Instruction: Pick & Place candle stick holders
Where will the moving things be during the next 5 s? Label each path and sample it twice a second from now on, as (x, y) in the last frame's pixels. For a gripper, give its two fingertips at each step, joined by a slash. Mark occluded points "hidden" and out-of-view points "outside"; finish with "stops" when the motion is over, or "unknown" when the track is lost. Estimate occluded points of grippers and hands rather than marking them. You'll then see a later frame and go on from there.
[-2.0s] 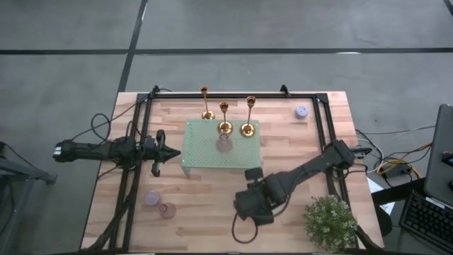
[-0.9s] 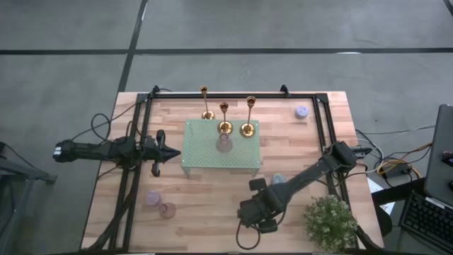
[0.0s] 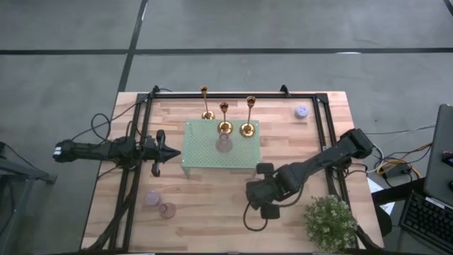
robot's right gripper: (259, 195)/(259, 195) (259, 196)/(259, 193) (260, 203)/(261, 194) (256, 206)/(259, 196) (254, 202)/(256, 194) (259, 201)/(260, 196) (261, 197)/(263, 192) (263, 193)/(264, 190) (261, 189)/(261, 189) (261, 188)/(261, 188) (259, 193)/(260, 191)

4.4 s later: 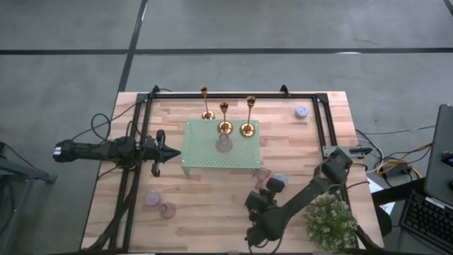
robot's right gripper: (260, 189)/(260, 189) (259, 191)/(259, 191) (258, 196)/(261, 190) (259, 194)/(262, 188) (259, 191)/(261, 186) (259, 188)/(262, 182) (260, 184)/(262, 182) (263, 182)/(263, 182) (263, 183)/(263, 183) (265, 185)/(265, 185) (270, 189)/(270, 188)

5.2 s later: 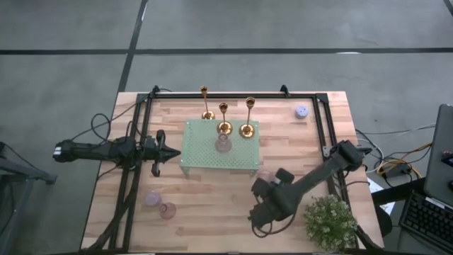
pink glass candle holder: (265, 177) (263, 175) (261, 172) (259, 161) (254, 151) (248, 150) (244, 149) stops
robot's right gripper: (269, 190)/(269, 190) (268, 188)/(268, 188) (269, 186)/(269, 186) (269, 161)/(269, 161) (257, 149)/(257, 149) (252, 148)/(252, 148) (248, 147)/(248, 147) (247, 146)/(249, 146) (248, 145)/(252, 144) (257, 158)/(260, 157) (254, 163)/(256, 161)

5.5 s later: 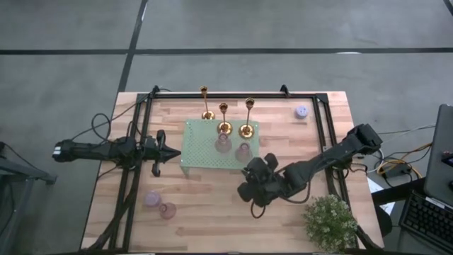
robot's right gripper: (242, 171)/(244, 170) (245, 165)/(245, 165) (244, 161)/(244, 161) (244, 157)/(244, 156) (244, 154)/(244, 154) (244, 152)/(245, 152) (245, 156)/(245, 156) (247, 161)/(247, 161) (251, 159)/(251, 159) (262, 153)/(262, 153) (264, 158)/(264, 158)

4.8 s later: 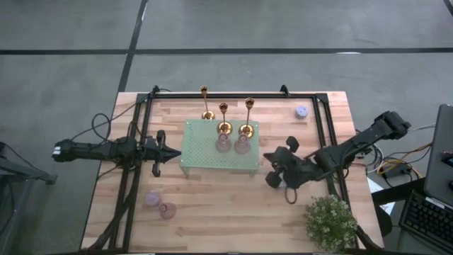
robot's left gripper: (181, 153)/(181, 154) (181, 153)/(181, 154) (181, 154)/(181, 154) (181, 154)/(181, 154) (181, 153)/(181, 154) (181, 153)/(181, 154) (179, 145)/(179, 145) (167, 117)/(167, 117) (183, 100)/(188, 104) (196, 91)/(200, 99) (203, 89)/(204, 97)
robot's right gripper: (264, 155)/(264, 155) (270, 153)/(270, 153) (275, 143)/(275, 143) (276, 141)/(276, 141) stops

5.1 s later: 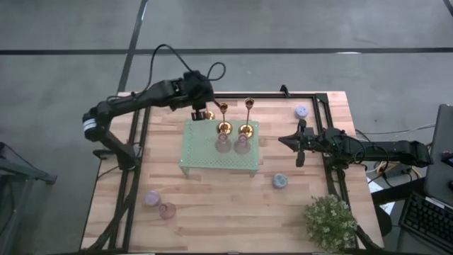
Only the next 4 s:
gold candlestick holder: (207, 105) (207, 105) (203, 100) (198, 95) (193, 89) (190, 92) (187, 95) (179, 112) (175, 123)
robot's left gripper: (203, 89)/(205, 97) (203, 88)/(204, 95) (202, 89)/(203, 92) (197, 91)/(197, 92) (181, 82)/(181, 83) (176, 85)/(176, 86) (170, 82)/(171, 82) (171, 99)/(171, 100) (173, 110)/(173, 110)

